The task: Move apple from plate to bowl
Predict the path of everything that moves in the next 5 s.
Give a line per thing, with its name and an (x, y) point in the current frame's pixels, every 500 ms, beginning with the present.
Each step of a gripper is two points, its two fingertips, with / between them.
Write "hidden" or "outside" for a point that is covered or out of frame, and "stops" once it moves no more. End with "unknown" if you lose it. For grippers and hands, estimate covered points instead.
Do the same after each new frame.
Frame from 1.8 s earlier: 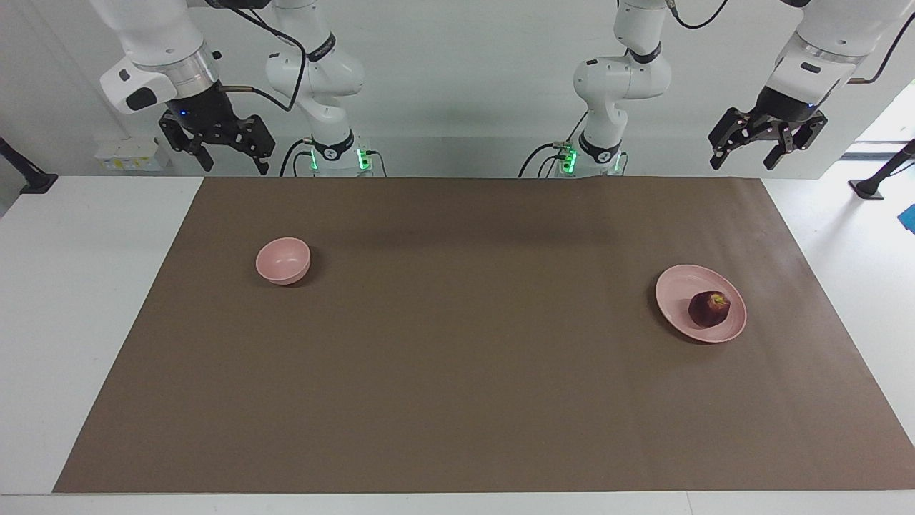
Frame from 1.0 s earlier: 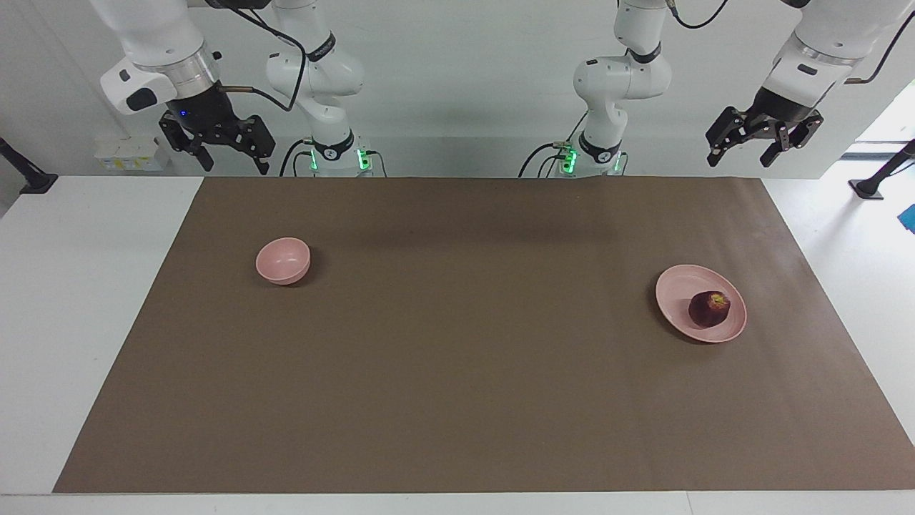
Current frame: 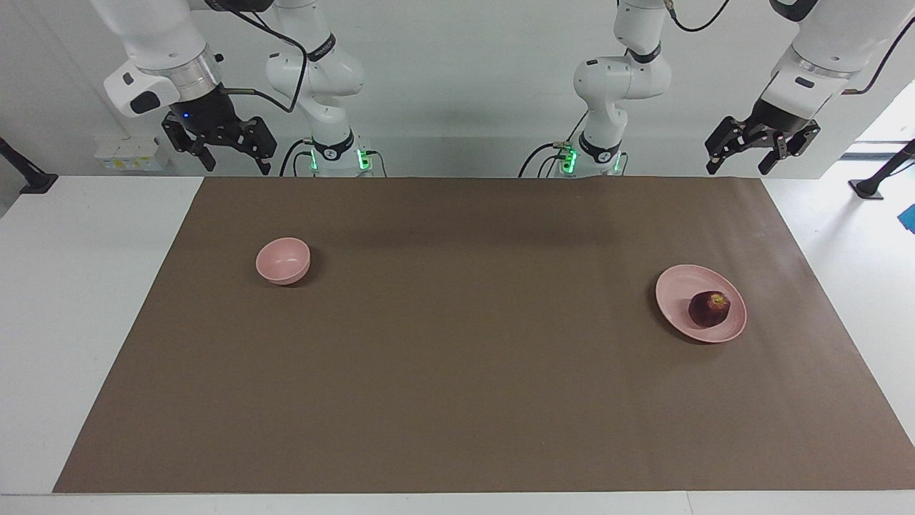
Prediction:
robot's left gripper: (713, 170)/(762, 170) (725, 173)/(774, 172) (741, 183)/(791, 183) (727, 195)/(774, 194) (727, 271)/(770, 269) (699, 304)/(738, 302) (694, 307)/(732, 305) (696, 311)/(734, 309) (695, 314)/(733, 312) (698, 315)/(727, 314) (695, 314)/(724, 314)

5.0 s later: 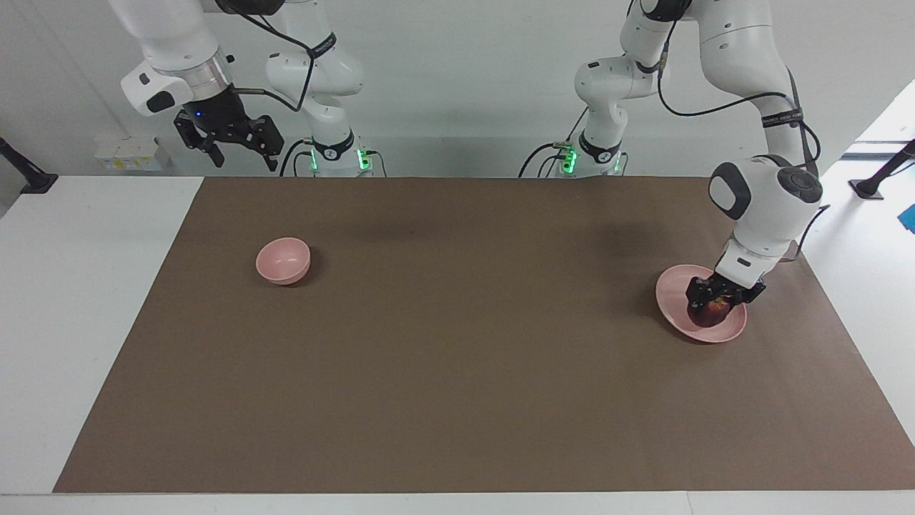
dark red apple: (708, 309) (704, 267) (667, 238) (625, 215) (605, 194) (566, 181) (531, 183) (514, 186) (505, 182) stops
robot's left gripper: (695, 313)/(724, 313) (695, 276)/(725, 277) (657, 234)/(680, 243) (616, 209)/(632, 227) (601, 187)/(609, 211) (553, 168)/(562, 194) (518, 175)/(532, 201) (505, 174)/(519, 201) (493, 170)/(508, 197) stops
robot's right gripper: (223, 163)/(272, 167) (225, 163)/(275, 167) (258, 180)/(304, 181) (335, 204)/(375, 209) (392, 200)/(419, 218) (453, 193)/(464, 223) (478, 178)/(484, 213) (487, 173)/(490, 210) (489, 172)/(492, 209) (492, 170)/(496, 206) (496, 174)/(500, 200)

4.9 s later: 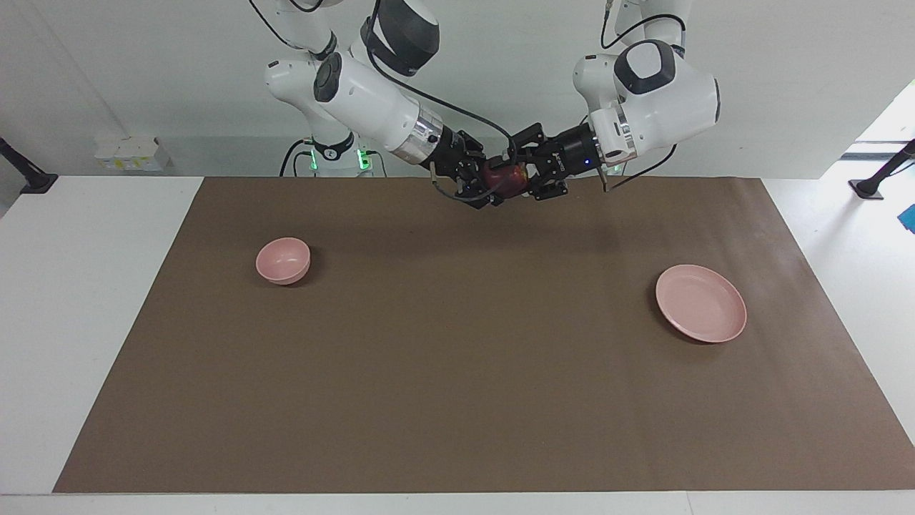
dark red apple: (502, 177) (500, 177) (491, 180) (456, 193) (405, 209) (338, 230) (287, 248) (283, 256) (276, 262) (266, 270) (255, 264)
small pink bowl: (283, 262) (283, 262) (283, 262) (283, 262) (283, 262) (283, 262) (283, 262) (283, 262) (278, 265) (269, 270) (259, 262)
robot's left gripper: (492, 167)/(506, 193) (492, 167)/(506, 192) (504, 159)/(526, 193) (573, 166)/(608, 190) (650, 170)/(698, 177) (694, 185)/(745, 186) (701, 181)/(751, 180) (703, 181)/(753, 180) (707, 181)/(757, 180) (703, 180)/(753, 180) (716, 174)/(767, 173)
robot's right gripper: (496, 174)/(500, 201) (496, 174)/(501, 200) (493, 177)/(497, 203) (443, 194)/(452, 218) (389, 213)/(406, 232) (315, 233)/(339, 249) (267, 251)/(291, 264) (267, 259)/(290, 271) (257, 256)/(288, 271) stops

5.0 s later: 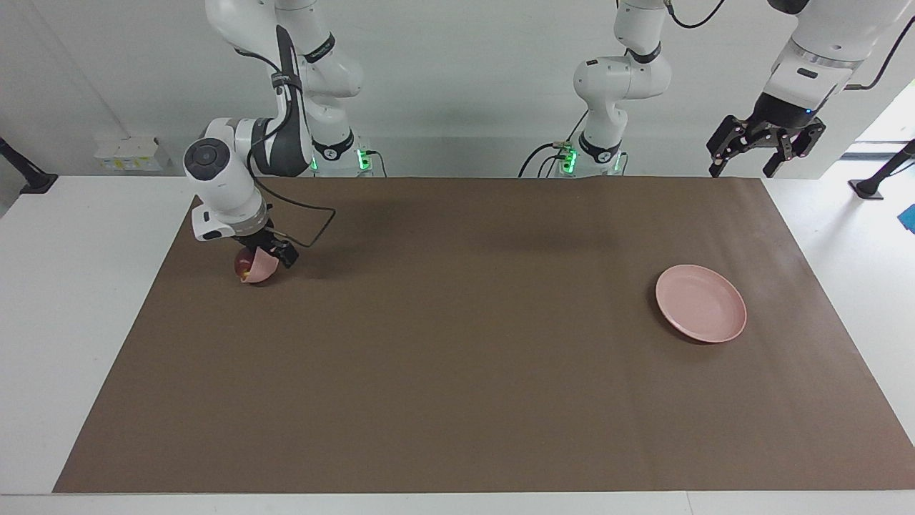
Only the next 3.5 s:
dark red apple: (254, 263) (263, 265) (274, 263) stops
robot's right gripper: (255, 250)/(288, 264) (275, 249)/(307, 263) (292, 247)/(325, 262) (280, 244)/(319, 252) (245, 228)/(292, 230) (218, 186)/(268, 190) (212, 174)/(263, 179) (218, 166)/(269, 170)

